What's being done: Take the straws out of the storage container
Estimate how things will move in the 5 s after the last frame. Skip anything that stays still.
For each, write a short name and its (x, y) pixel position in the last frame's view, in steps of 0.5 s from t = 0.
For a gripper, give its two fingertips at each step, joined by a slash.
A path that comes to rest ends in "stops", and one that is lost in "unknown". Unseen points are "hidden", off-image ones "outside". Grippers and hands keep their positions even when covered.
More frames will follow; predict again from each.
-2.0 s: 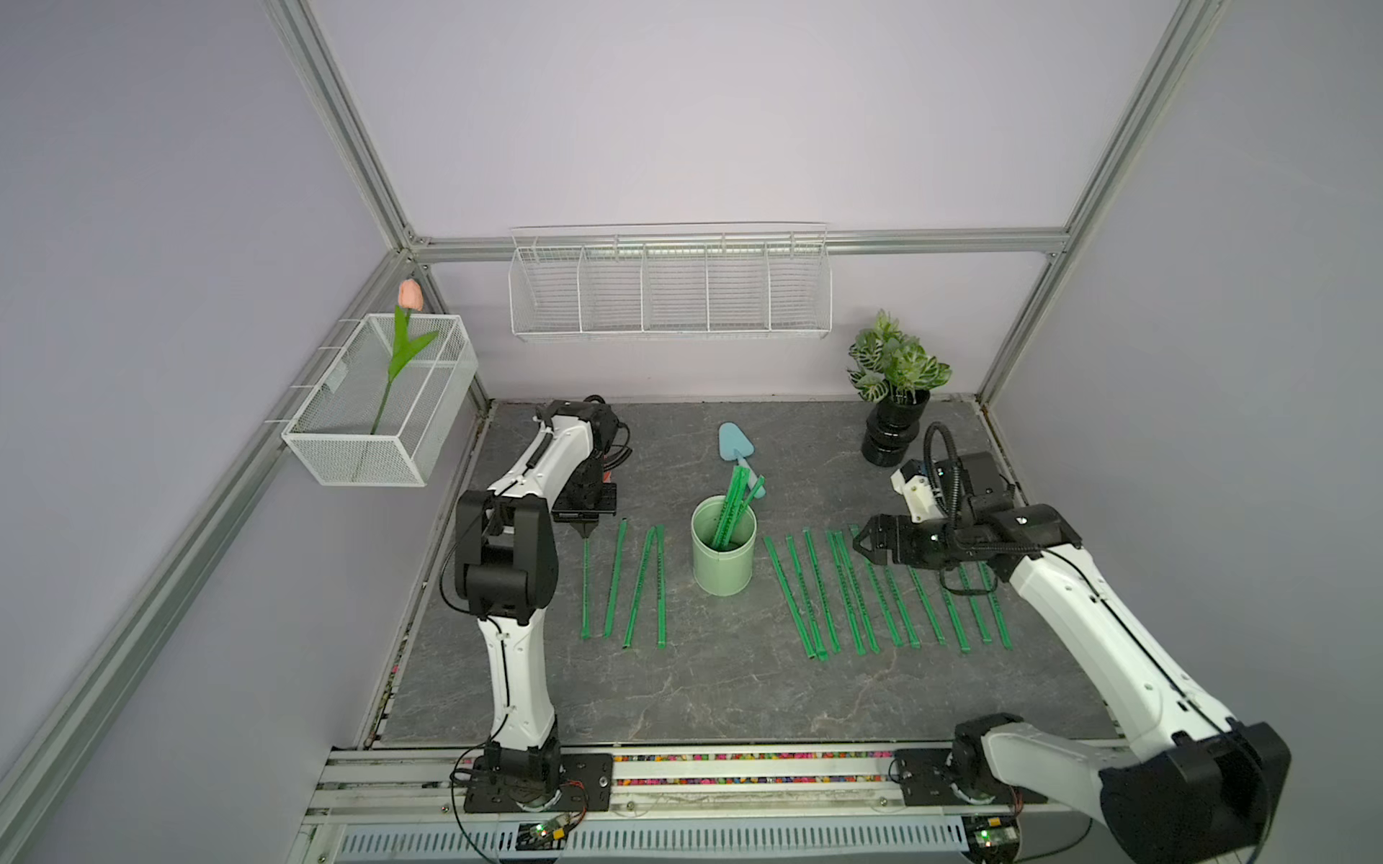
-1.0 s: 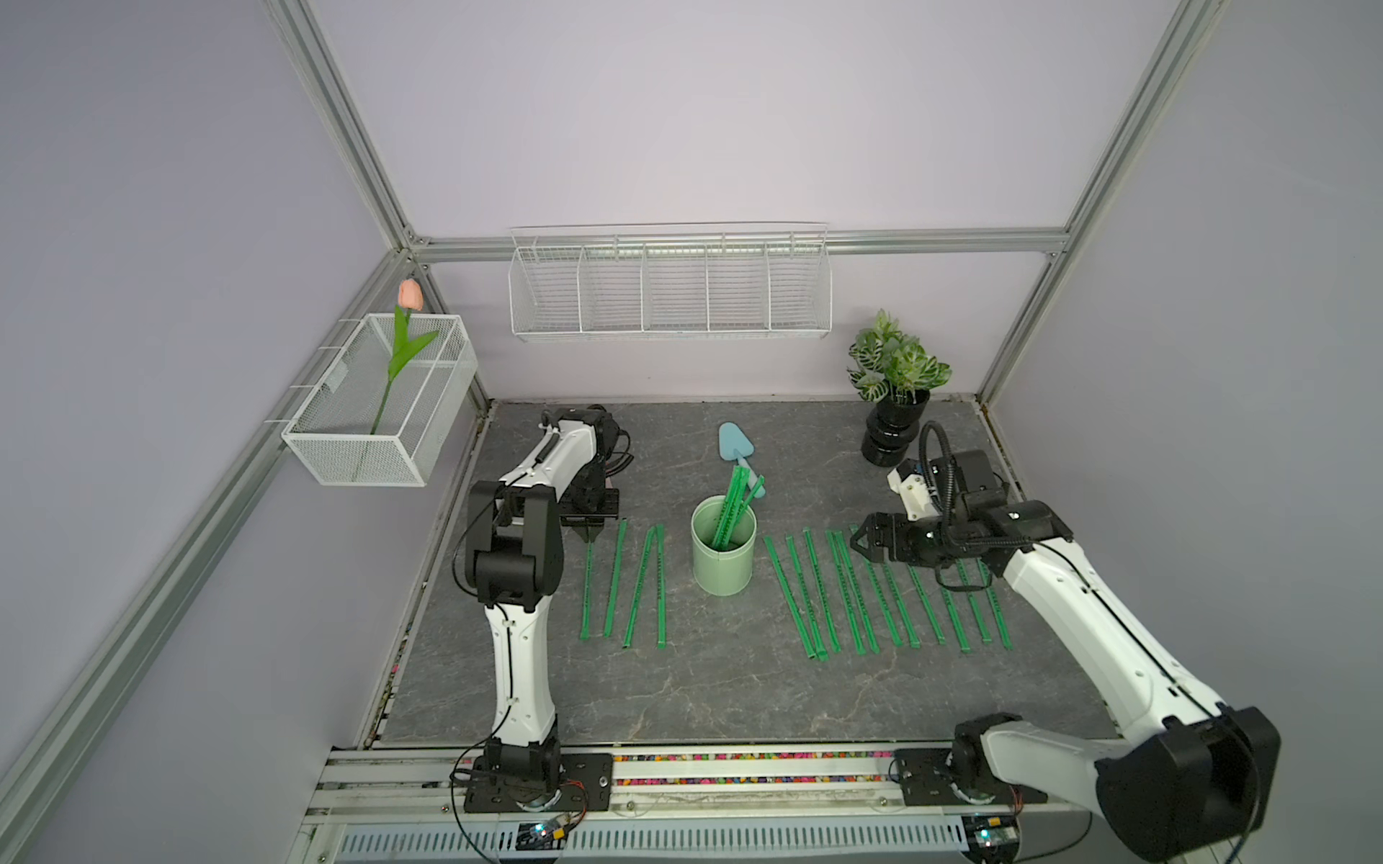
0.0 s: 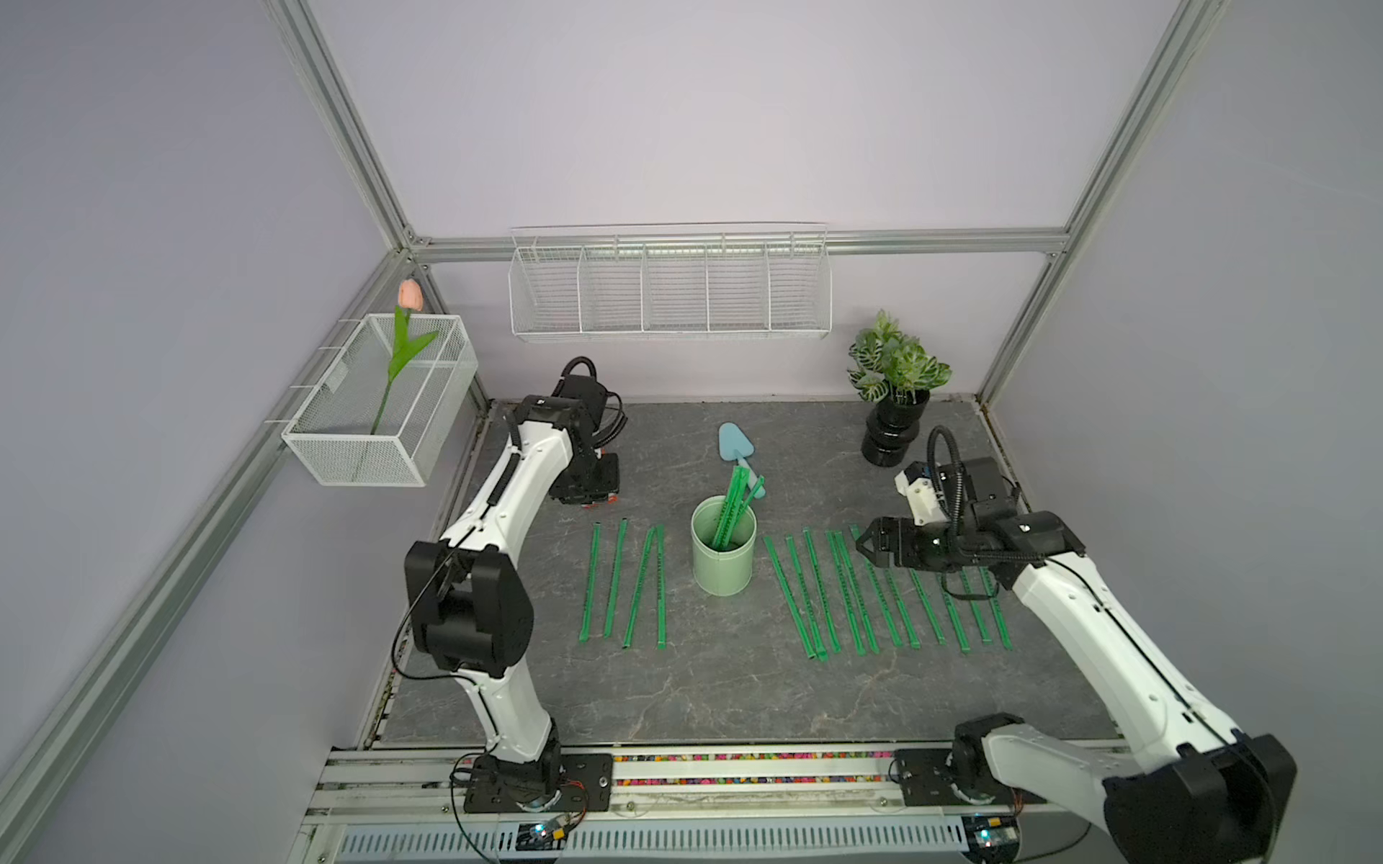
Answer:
green straw: (728, 512) (728, 512) (728, 512) (728, 512) (728, 512) (728, 512) (728, 512) (729, 511) (730, 509) (722, 492) (708, 467)
robot's left gripper: (593, 501)/(604, 500) (630, 477)/(664, 475) (659, 482)/(704, 487) (708, 505)/(731, 512) (735, 497)/(757, 507) (742, 500)/(762, 509) (747, 495)/(764, 503) (752, 498)/(758, 501) (752, 492)/(756, 494) (751, 469)/(753, 470) (728, 420)/(729, 421)

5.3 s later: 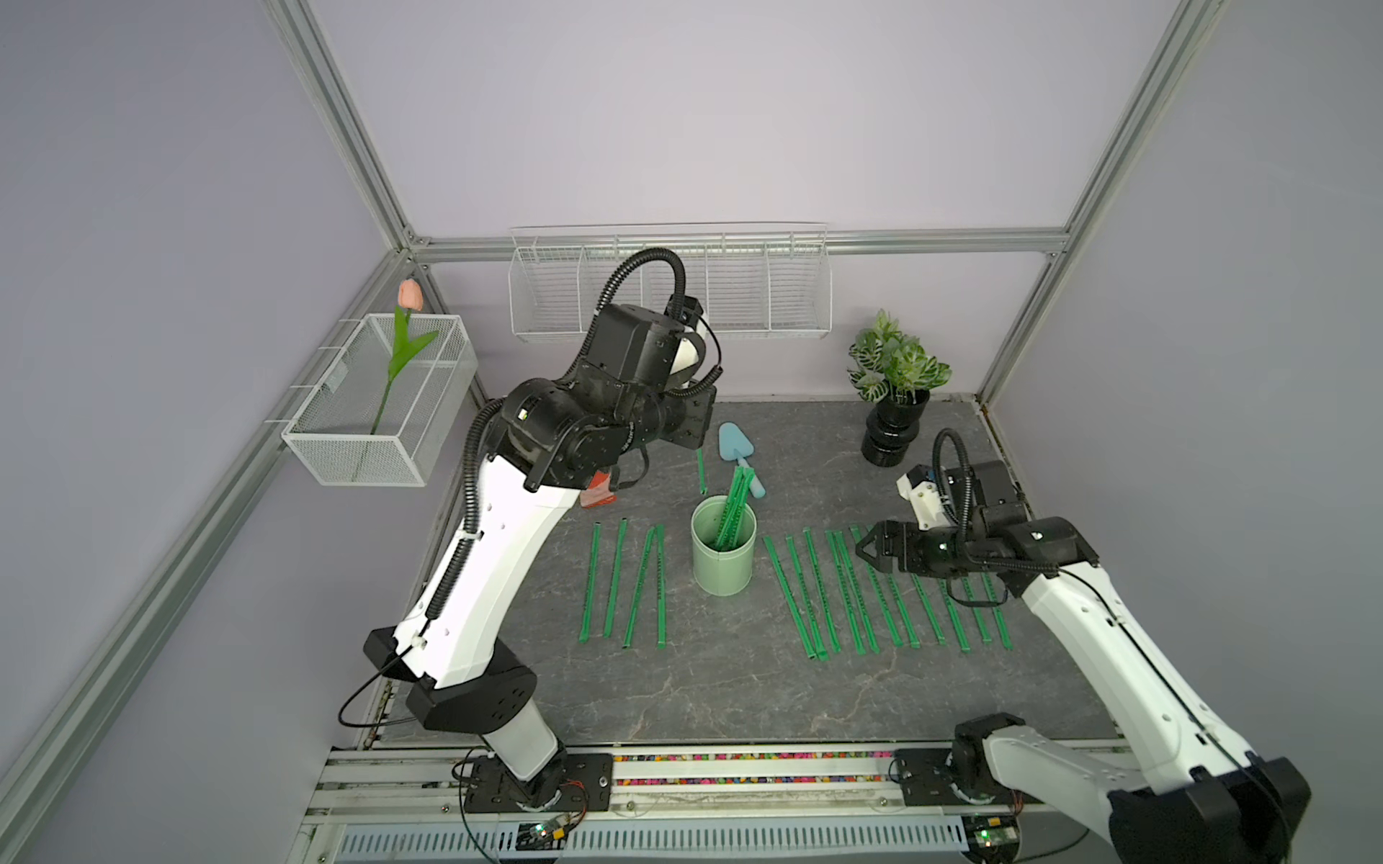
green straw: (700, 451) (604, 482) (562, 516) hidden hidden (565, 577) stops
robot's left gripper: (697, 396)/(699, 396) (593, 430)/(595, 430) (555, 482)/(556, 482) (556, 511)/(557, 511) (564, 530)/(566, 530) (572, 528)/(573, 528) (567, 529)/(570, 529) (565, 530)/(574, 530) (574, 499)/(585, 499) (680, 470)/(693, 470) (718, 484)/(730, 485)

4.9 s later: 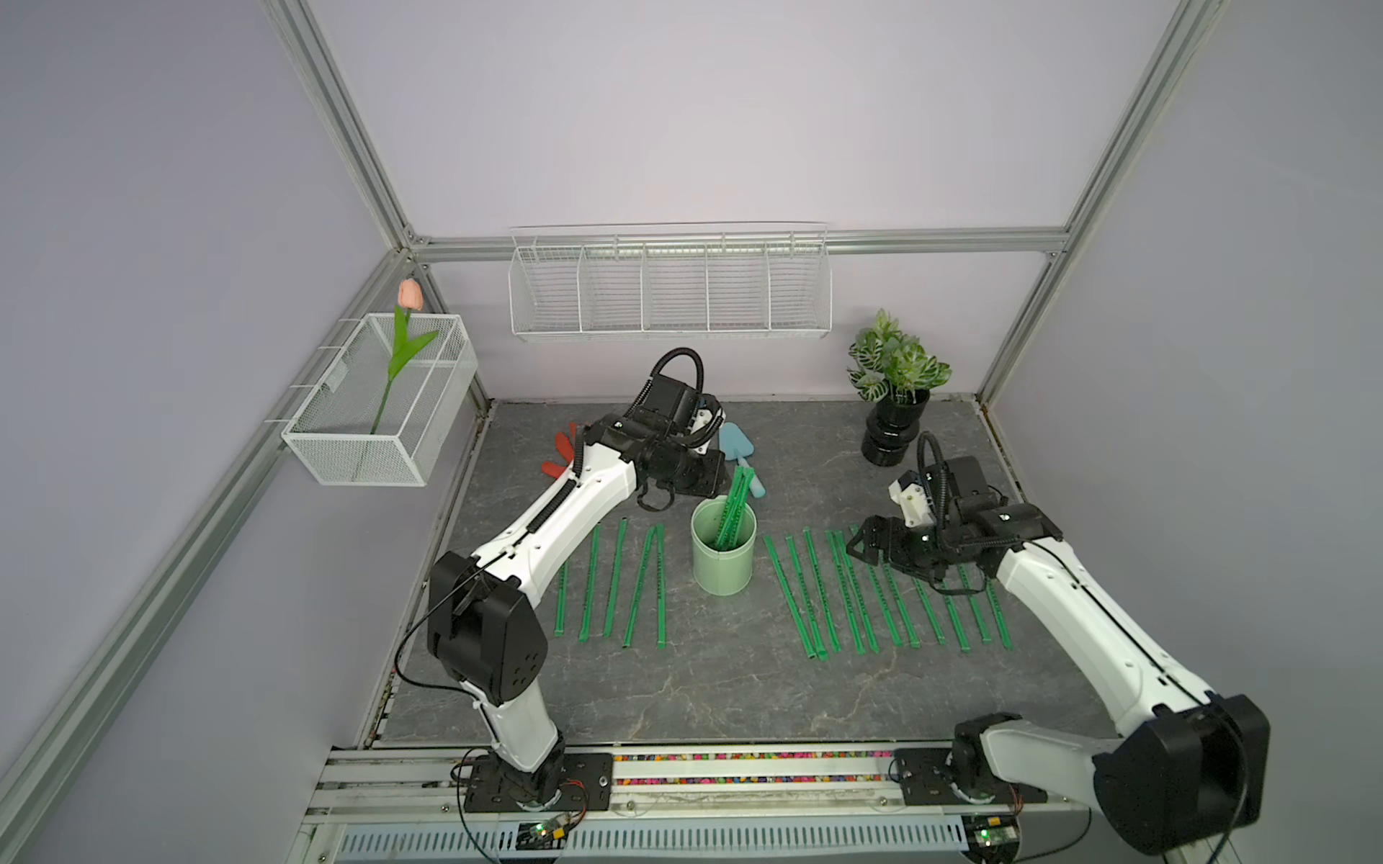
green straw: (730, 512) (730, 512) (727, 513) (728, 514) (726, 513) (707, 508) (705, 494) (707, 467) (646, 434) (589, 470) (549, 499)
robot's left gripper: (717, 483)/(730, 484) (724, 482)/(736, 484) (728, 482)/(741, 484) (731, 487)/(737, 488) (728, 488)/(729, 488) (709, 466)/(710, 467) (709, 455)/(710, 456) (699, 412)/(701, 412) (624, 386)/(626, 386) (574, 414)/(575, 414) (549, 448)/(551, 448)

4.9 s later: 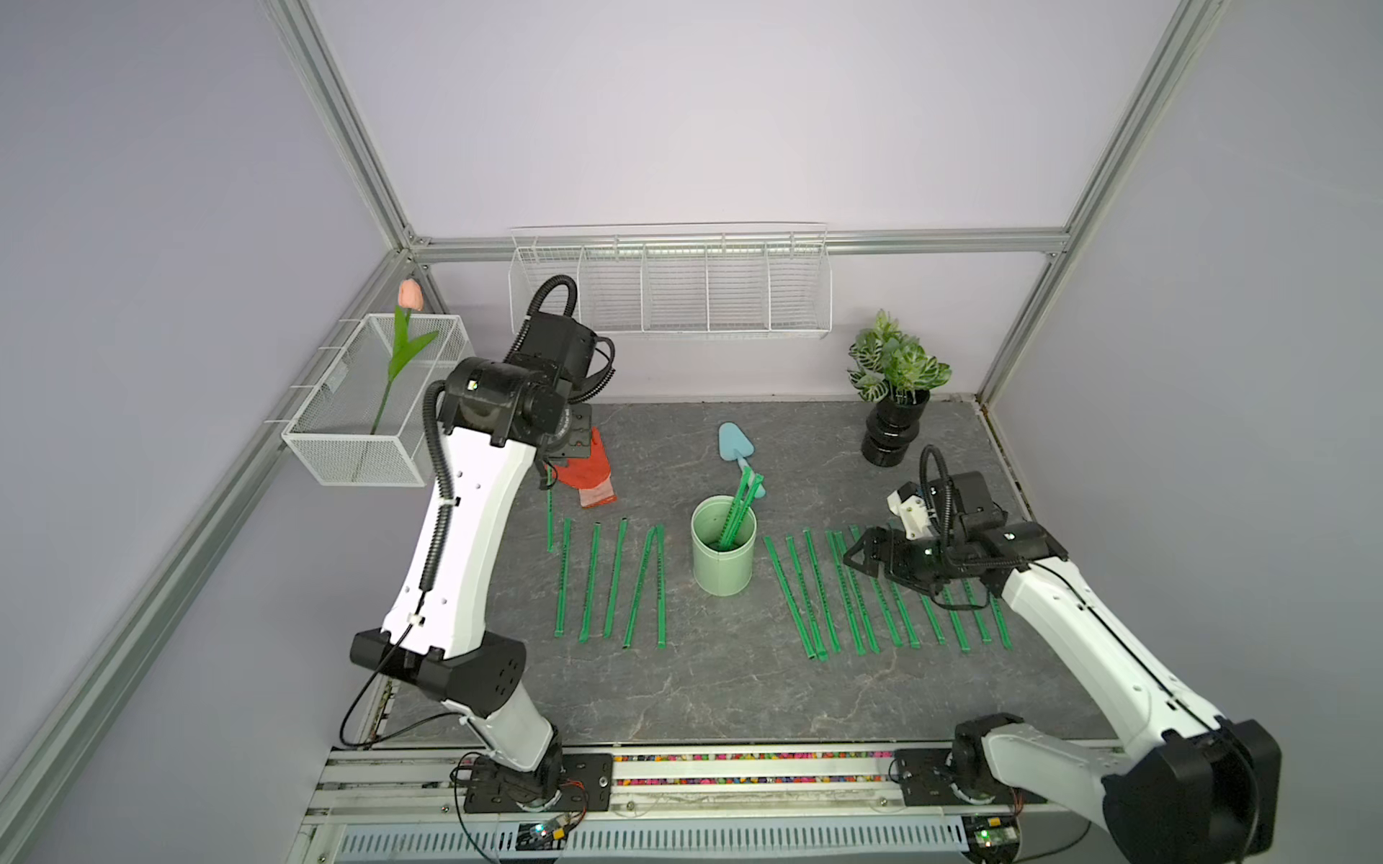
green straw: (549, 499) hidden hidden hidden hidden hidden hidden hidden (540, 575) hidden hidden
robot's left gripper: (551, 440)/(552, 440) (546, 484)/(547, 484) (540, 505)/(541, 505) (548, 517)/(549, 517) (546, 519)/(548, 519) (545, 521)/(549, 522) (544, 521)/(551, 522) (541, 516)/(553, 517) (628, 456)/(646, 457) (700, 480)/(718, 481) (720, 491)/(737, 495)

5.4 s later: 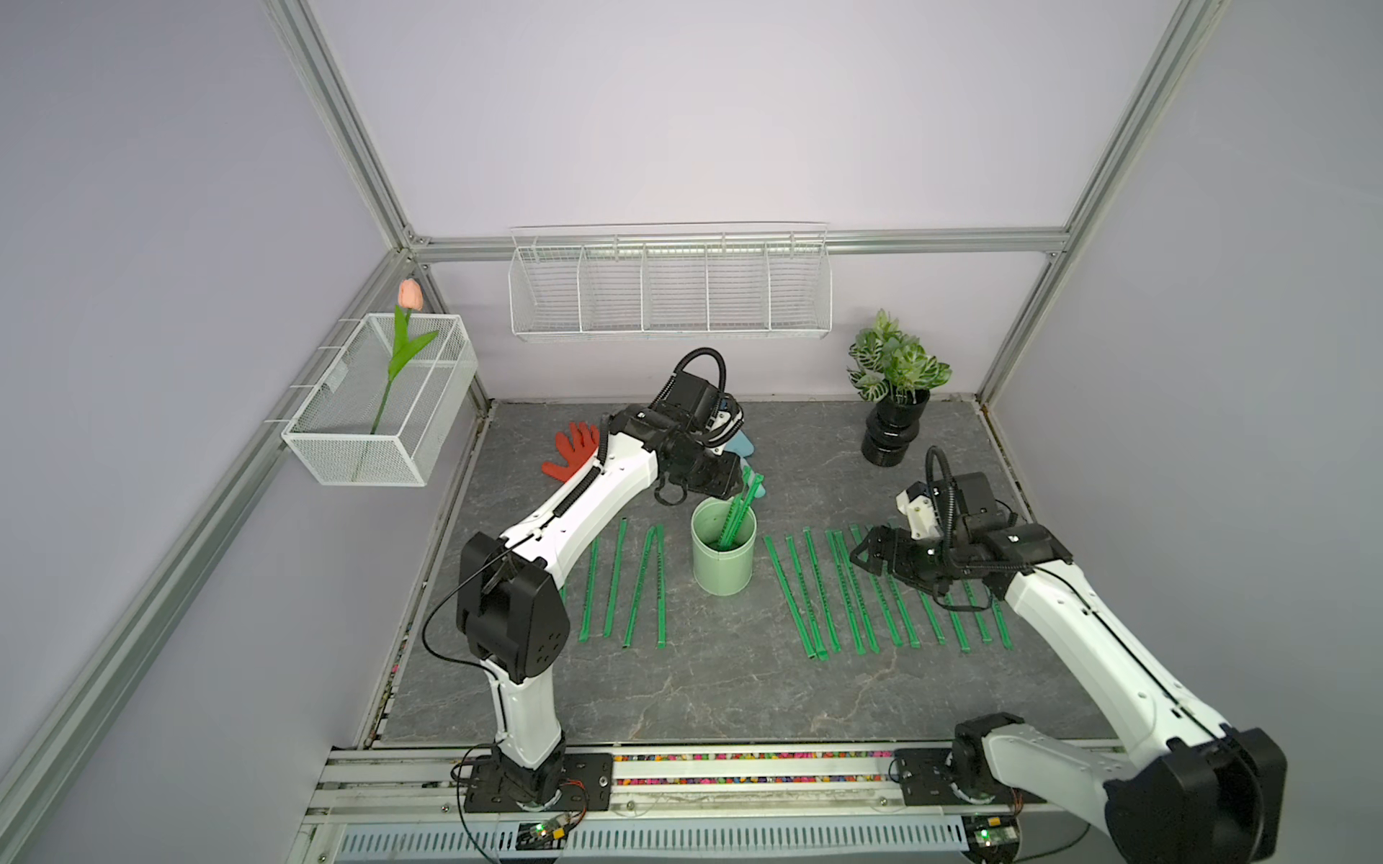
green straw: (739, 514) (736, 515) (734, 516) (726, 512) (715, 505) (684, 485) (649, 474) (601, 500) hidden hidden hidden
robot's left gripper: (726, 484)/(743, 489) (735, 493)/(749, 497) (737, 491)/(745, 493) (736, 492)/(737, 493) (714, 473)/(715, 473) (689, 433)/(690, 434) (647, 407)/(649, 408) (605, 445)/(607, 445) (564, 485)/(565, 485) (555, 504)/(557, 504) (553, 510)/(556, 511)

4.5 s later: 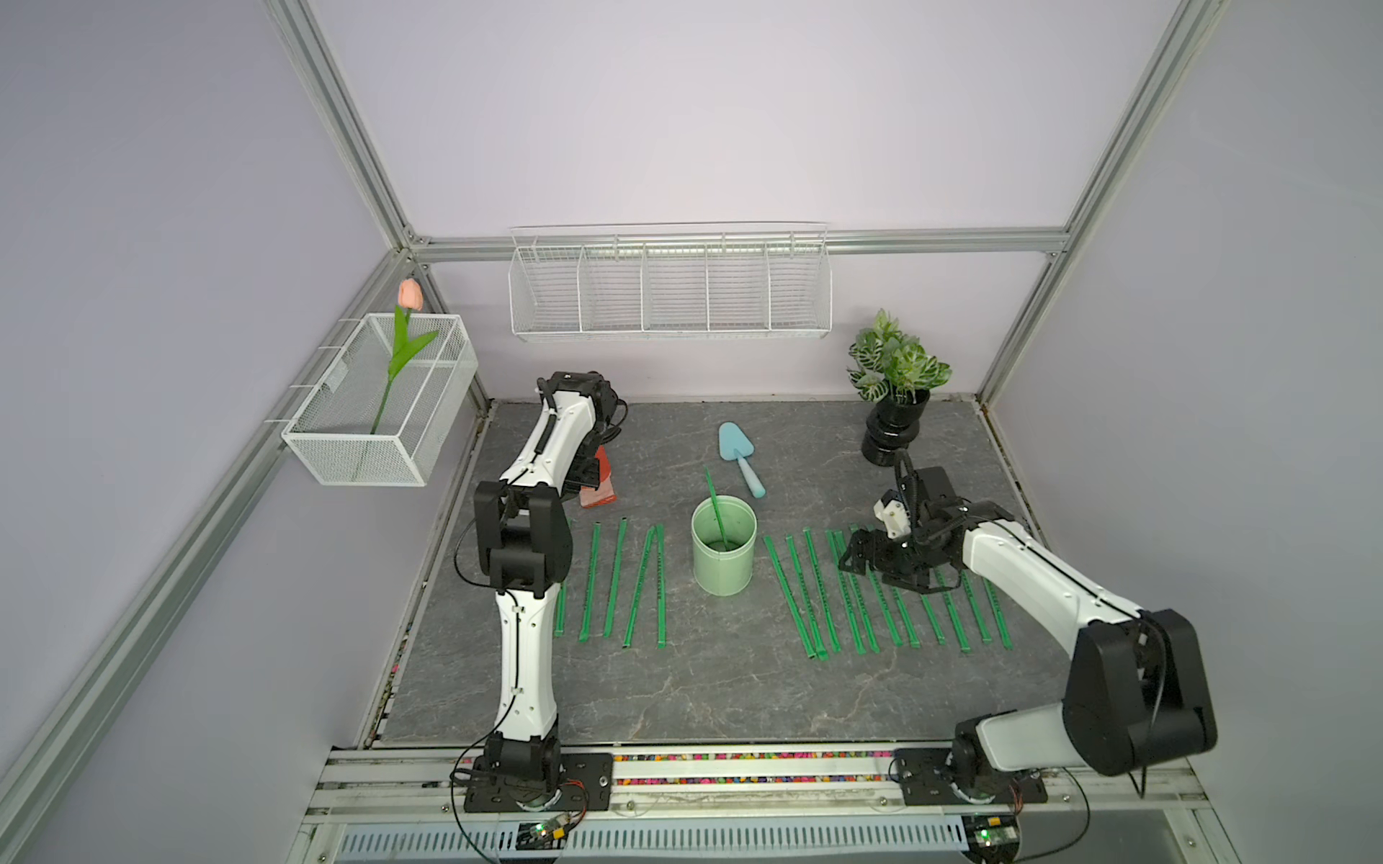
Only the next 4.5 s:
robot's left gripper: (555, 504)/(557, 504) (553, 510)/(556, 511) (523, 511)/(525, 511) (520, 514)/(523, 514) (528, 519)/(531, 520) (525, 518)/(532, 519) (524, 522)/(533, 523) (532, 500)/(547, 502) (597, 467)/(625, 468) (626, 477)/(676, 472)
robot's right gripper: (840, 566)/(882, 580) (832, 562)/(872, 576) (828, 559)/(868, 572) (827, 557)/(867, 570) (827, 559)/(867, 572) (827, 560)/(866, 573) (826, 557)/(866, 570) (832, 551)/(872, 563) (856, 540)/(901, 550) (864, 544)/(910, 556)

